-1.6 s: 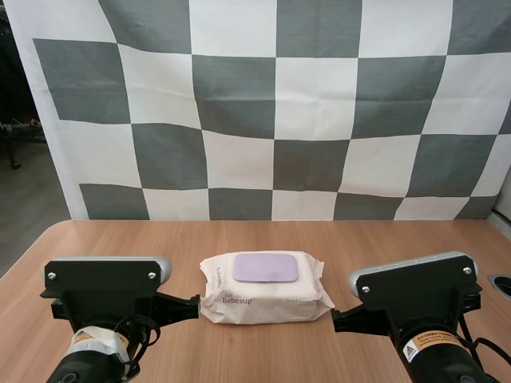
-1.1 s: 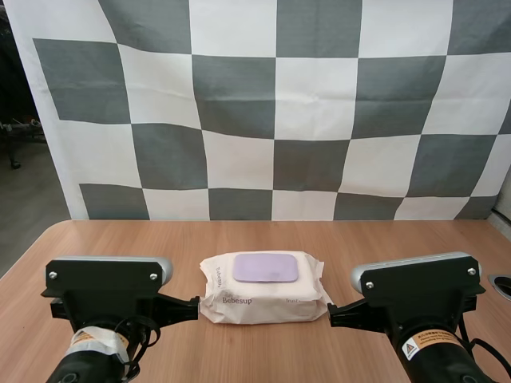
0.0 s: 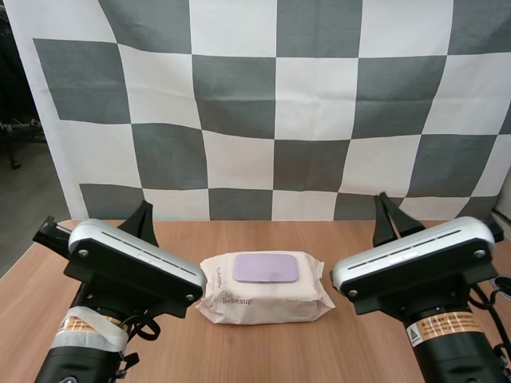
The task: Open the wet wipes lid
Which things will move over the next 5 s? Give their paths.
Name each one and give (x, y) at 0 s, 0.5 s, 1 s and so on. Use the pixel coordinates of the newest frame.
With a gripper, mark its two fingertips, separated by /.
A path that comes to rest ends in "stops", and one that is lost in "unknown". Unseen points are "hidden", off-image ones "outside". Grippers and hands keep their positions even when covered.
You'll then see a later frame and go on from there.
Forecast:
robot's left gripper: (144, 209)/(144, 209) (125, 94)/(125, 94) (122, 189)/(122, 189) (175, 259)/(175, 259) (215, 286)/(215, 286) (207, 274)/(215, 282) (209, 288)/(218, 298) (207, 285)/(222, 299) (221, 295)/(236, 310) (232, 300)/(233, 301) (234, 310)/(235, 311)
robot's right gripper: (385, 199)/(385, 199) (395, 156)/(395, 156) (402, 241)/(402, 241) (390, 242)/(390, 242) (393, 246)/(393, 246) (380, 234)/(382, 232) (327, 259)/(336, 239) (314, 262)/(323, 240) (314, 260)/(324, 239) (310, 262)/(317, 243) (283, 300)/(284, 273)

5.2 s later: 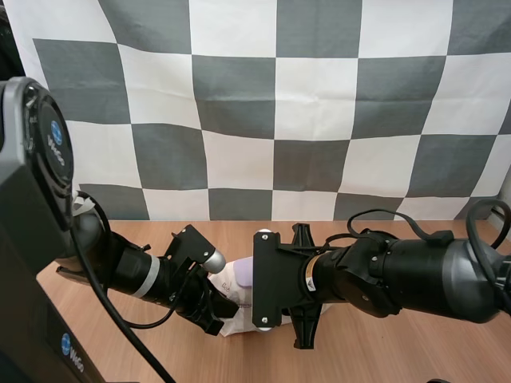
wet wipes pack with purple lid: (268, 290) (267, 290) (266, 290) (264, 289) (262, 287) (260, 285) stops
robot's left gripper: (234, 310)/(234, 311) (234, 312)/(234, 313) (233, 314)/(233, 315) (233, 314)/(233, 315) (233, 315)/(233, 316) (231, 307)/(232, 308) (222, 306)/(222, 307) (184, 257)/(206, 285) (153, 175)/(153, 176) (109, 197)/(110, 197) (145, 237)/(145, 237)
robot's right gripper: (281, 297)/(281, 270) (274, 295)/(273, 269) (272, 278)/(273, 255) (273, 268)/(273, 266) (258, 237)/(258, 237) (256, 215)/(256, 215) (255, 229)/(255, 229) (269, 215)/(281, 195) (341, 173)/(341, 173) (395, 134)/(395, 134) (381, 169)/(381, 169)

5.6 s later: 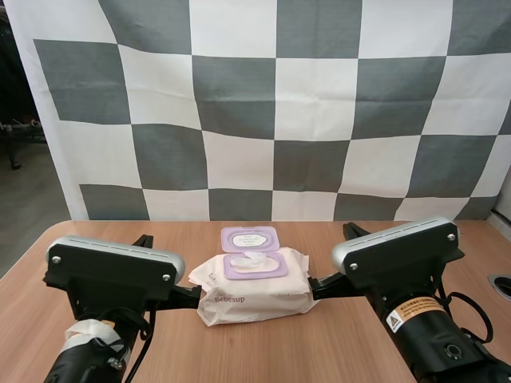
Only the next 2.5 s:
robot's left gripper: (150, 244)/(150, 244) (147, 272)/(147, 272) stops
robot's right gripper: (352, 229)/(352, 229) (355, 246)/(355, 246) (364, 251)/(364, 251) (377, 268)/(378, 268) stops

